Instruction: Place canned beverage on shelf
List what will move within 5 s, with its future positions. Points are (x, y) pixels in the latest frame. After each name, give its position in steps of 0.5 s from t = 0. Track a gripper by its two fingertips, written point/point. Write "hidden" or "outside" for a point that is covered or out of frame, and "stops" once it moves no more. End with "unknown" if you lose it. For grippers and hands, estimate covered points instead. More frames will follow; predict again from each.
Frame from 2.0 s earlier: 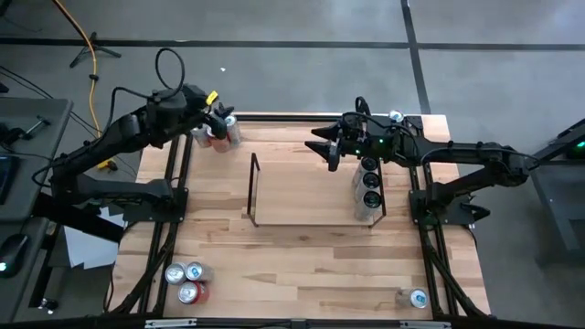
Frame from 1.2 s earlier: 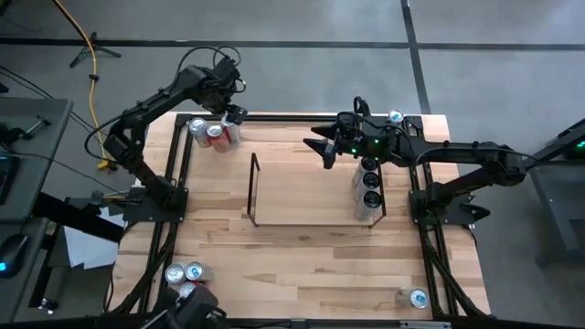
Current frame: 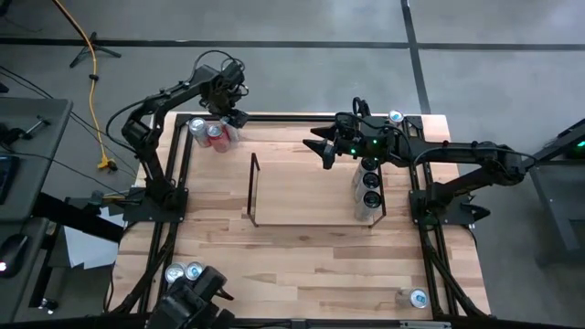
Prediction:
slim silver can with blue tab: (232, 131) (247, 91) (283, 154) hidden (287, 193) (287, 193) (287, 193) (287, 193) (287, 193) (287, 193) (292, 193)
robot's left gripper: (225, 120)/(233, 125) (239, 90)/(246, 95) (275, 145)/(277, 157) (281, 182)/(281, 193) (284, 183)/(281, 196) (289, 186)/(287, 199) (289, 184)/(288, 197) (289, 173)/(286, 194) (272, 161)/(272, 184) (271, 182)/(272, 190) (277, 193)/(277, 193)
robot's right gripper: (304, 140)/(311, 131) (307, 138)/(313, 128) (338, 115)/(345, 104) (336, 123)/(344, 113) stops

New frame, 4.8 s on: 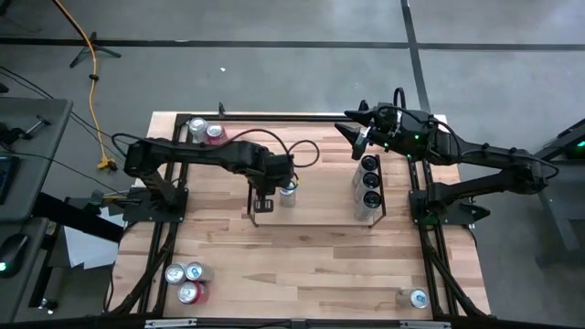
slim silver can with blue tab: (288, 193) (299, 194) (315, 190) (326, 182) (335, 178) (337, 177) (345, 173) (348, 170) stops
robot's left gripper: (272, 191)/(272, 191) (290, 195)/(290, 195) (308, 196)/(308, 196) (316, 180)/(316, 180) (327, 168)/(327, 168) (328, 176)/(328, 176) (339, 172)/(339, 172) (334, 169)/(334, 169) (293, 133)/(293, 133) (264, 128)/(264, 128) (262, 128)/(262, 128)
robot's right gripper: (336, 123)/(344, 113) (336, 123)/(344, 113) (336, 124)/(344, 114) (336, 125)/(344, 115) (336, 125)/(345, 115) (336, 124)/(345, 114) (342, 121)/(350, 111) (343, 121)/(352, 110) (343, 119)/(351, 108) (354, 102)/(367, 98) (387, 128)/(403, 129)

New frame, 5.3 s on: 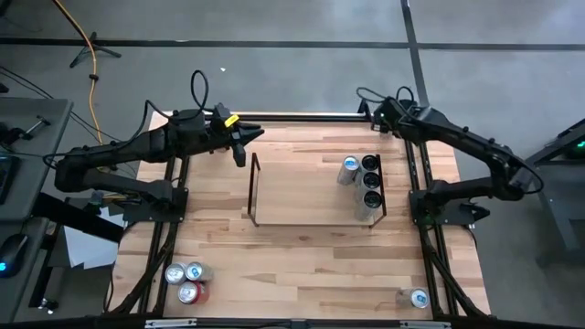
slim silver can with blue tab: (390, 125) (390, 125) (390, 125) (390, 125) hidden hidden hidden (390, 125) (390, 125) (390, 125) (368, 122)
robot's right gripper: (388, 125)/(402, 129) (390, 119)/(401, 128) (387, 114)/(398, 122) (385, 115)/(396, 123) (376, 122)/(389, 127) (370, 123)/(388, 131) (383, 117)/(399, 129) (389, 109)/(402, 124) (387, 111)/(398, 126) (390, 114)/(399, 125) (385, 106)/(395, 114)

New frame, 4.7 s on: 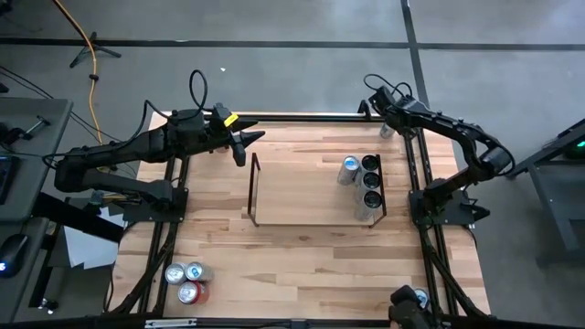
slim silver can with blue tab: (390, 125) (353, 120) (322, 129) (318, 177) (316, 191) stops
robot's right gripper: (390, 115)/(399, 123) (377, 92)/(387, 99) (327, 124)/(334, 118) (314, 188)/(319, 175) (311, 194)/(318, 182) (312, 194)/(318, 181) (311, 196)/(318, 182) (312, 187)/(318, 165) (311, 179)/(309, 154) (324, 200)/(310, 180) (328, 198)/(311, 180)

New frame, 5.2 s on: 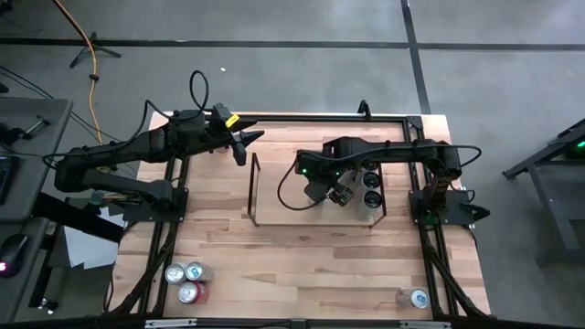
robot's right gripper: (326, 197)/(311, 183) (321, 192)/(311, 181) (323, 191)/(329, 179) (332, 189)/(345, 181) (321, 190)/(334, 183) (320, 191)/(333, 182) (314, 189)/(326, 170) (312, 191)/(310, 166) (335, 198)/(329, 175) (332, 201)/(320, 181) (332, 203)/(320, 185)

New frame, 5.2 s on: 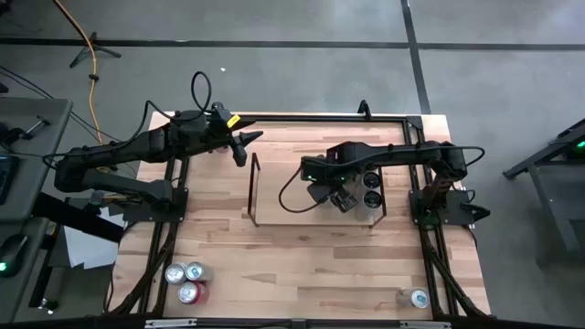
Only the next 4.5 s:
slim silver can with blue tab: (326, 195) (338, 190) (344, 188) (346, 187) stops
robot's right gripper: (331, 200)/(322, 186) (333, 195)/(331, 181) (339, 191)/(343, 177) (335, 191)/(342, 179) (325, 193)/(333, 181) (331, 199)/(340, 188) (327, 193)/(337, 182) (329, 196)/(339, 177) (314, 190)/(319, 168) (311, 199)/(310, 193)

